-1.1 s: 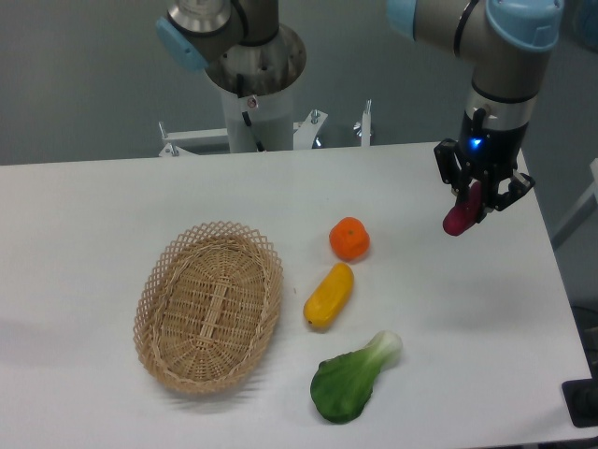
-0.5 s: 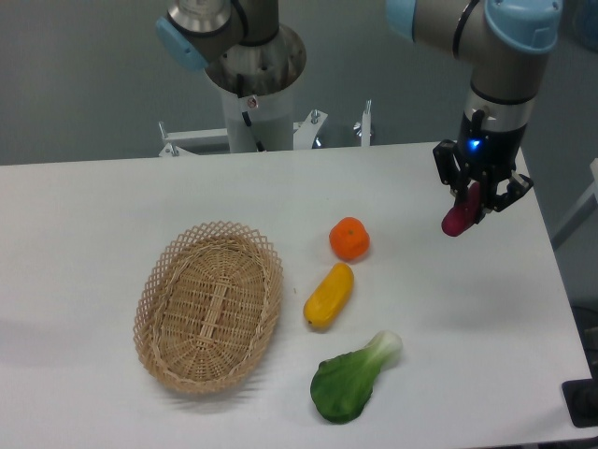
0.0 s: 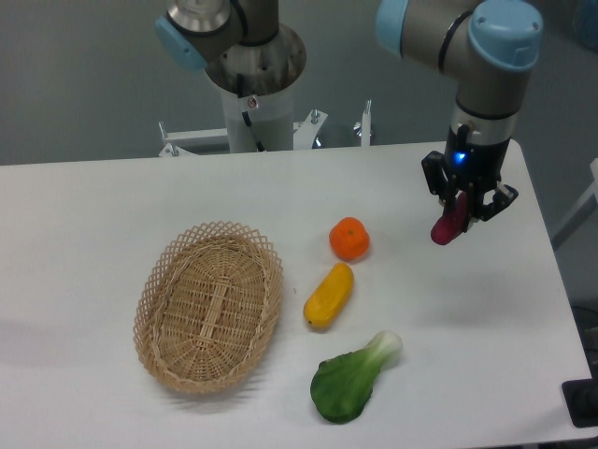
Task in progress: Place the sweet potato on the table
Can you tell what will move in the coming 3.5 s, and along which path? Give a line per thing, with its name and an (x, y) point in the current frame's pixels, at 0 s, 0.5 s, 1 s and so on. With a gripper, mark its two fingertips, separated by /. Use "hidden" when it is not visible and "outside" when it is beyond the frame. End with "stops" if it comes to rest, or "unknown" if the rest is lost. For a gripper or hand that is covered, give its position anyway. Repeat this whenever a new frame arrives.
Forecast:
purple sweet potato: (451, 218) (436, 255) (427, 282) (422, 293) stops
gripper: (462, 226)/(449, 218) (441, 258)/(428, 253) (447, 294)/(435, 289) (433, 296)/(423, 289) (428, 296)/(416, 288) (455, 296)/(413, 271) (498, 290)/(446, 268) (548, 242)/(491, 219)

